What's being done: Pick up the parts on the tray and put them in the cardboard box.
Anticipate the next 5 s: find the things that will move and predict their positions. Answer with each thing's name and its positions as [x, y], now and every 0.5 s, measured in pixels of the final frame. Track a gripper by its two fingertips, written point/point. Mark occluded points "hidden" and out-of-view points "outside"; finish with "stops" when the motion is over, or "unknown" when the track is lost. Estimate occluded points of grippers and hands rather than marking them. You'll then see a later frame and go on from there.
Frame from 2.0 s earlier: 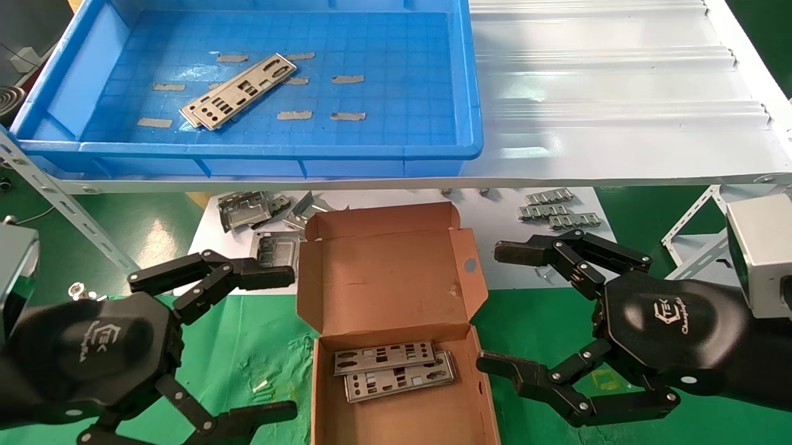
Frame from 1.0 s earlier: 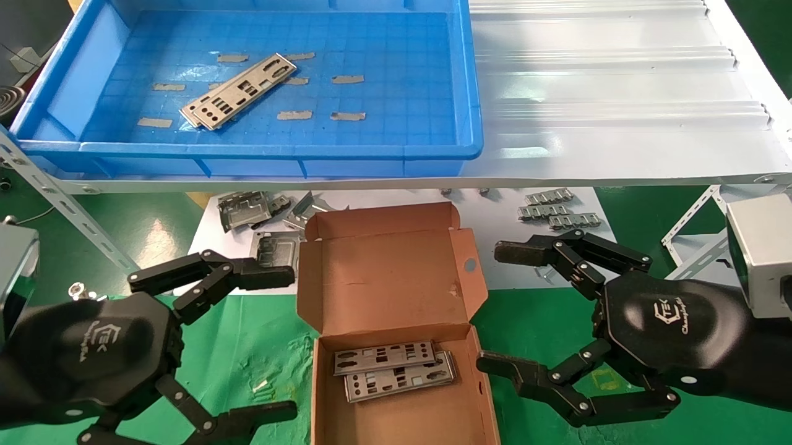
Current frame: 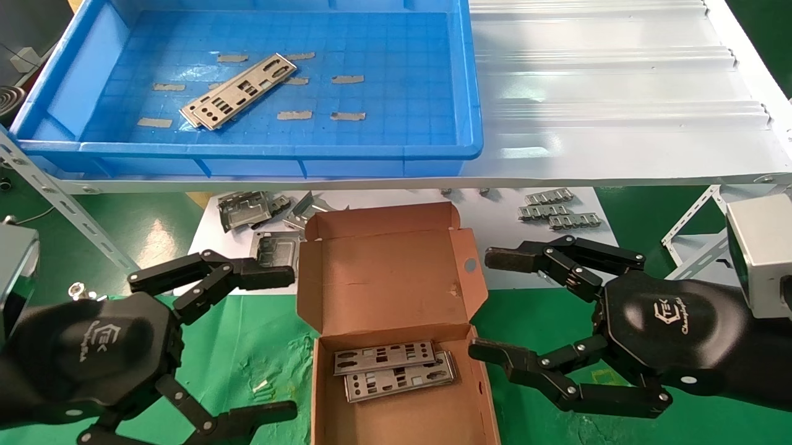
robot's left gripper: [286, 397]/[286, 290] [286, 397]/[286, 290] [286, 397]/[286, 290] [286, 397]/[286, 290] [286, 371]/[283, 269] [298, 169]/[274, 98] [309, 67]/[275, 21] [287, 70]/[248, 37] [288, 87]/[252, 52] [290, 94]/[255, 58] [288, 89]/[257, 58]
robot's right gripper: [478, 349]/[488, 253] [469, 325]/[475, 269] [466, 303]/[468, 287] [466, 297]/[466, 292] [466, 297]/[466, 292] [466, 297]/[466, 292] [466, 298]/[466, 292] [466, 304]/[468, 286] [469, 327]/[476, 267] [479, 351]/[488, 253] [484, 359]/[494, 248]

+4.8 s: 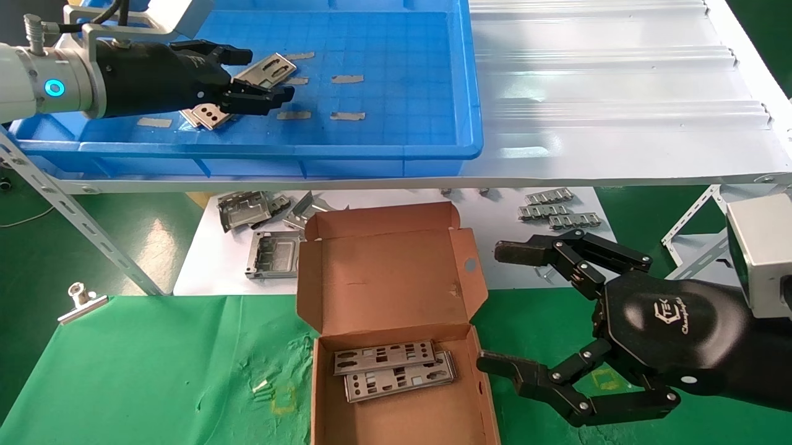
silver metal I/O plate: [244, 90] [240, 87] [235, 78] [235, 53] [299, 90] [378, 241] [399, 334] [391, 359] [388, 372] stops
robot's left gripper: [290, 93]/[256, 59] [283, 82]/[258, 58] [270, 63]/[256, 50] [269, 32]/[254, 19] [336, 43]/[325, 25] [415, 210]/[412, 186] [429, 348]/[427, 327] [422, 369]/[420, 349] [428, 373]/[426, 344] [432, 363]/[427, 312] [420, 360]/[412, 296]

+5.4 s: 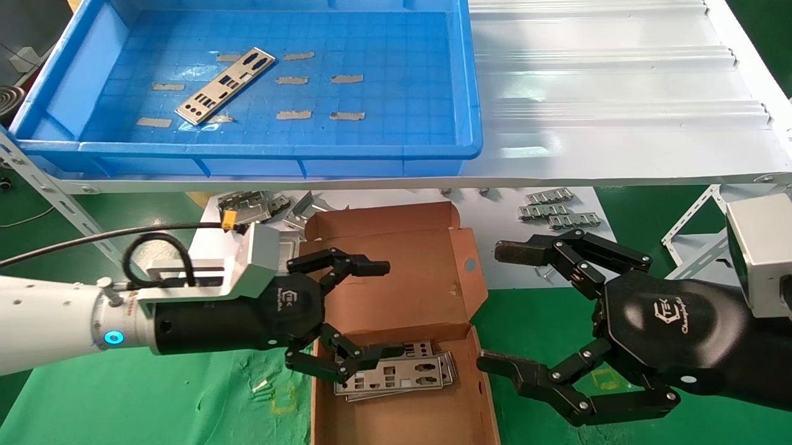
robot's left gripper: [396, 343]/[386, 278] [358, 334]/[348, 263] [319, 349]/[311, 265] [287, 396]/[286, 289] stops

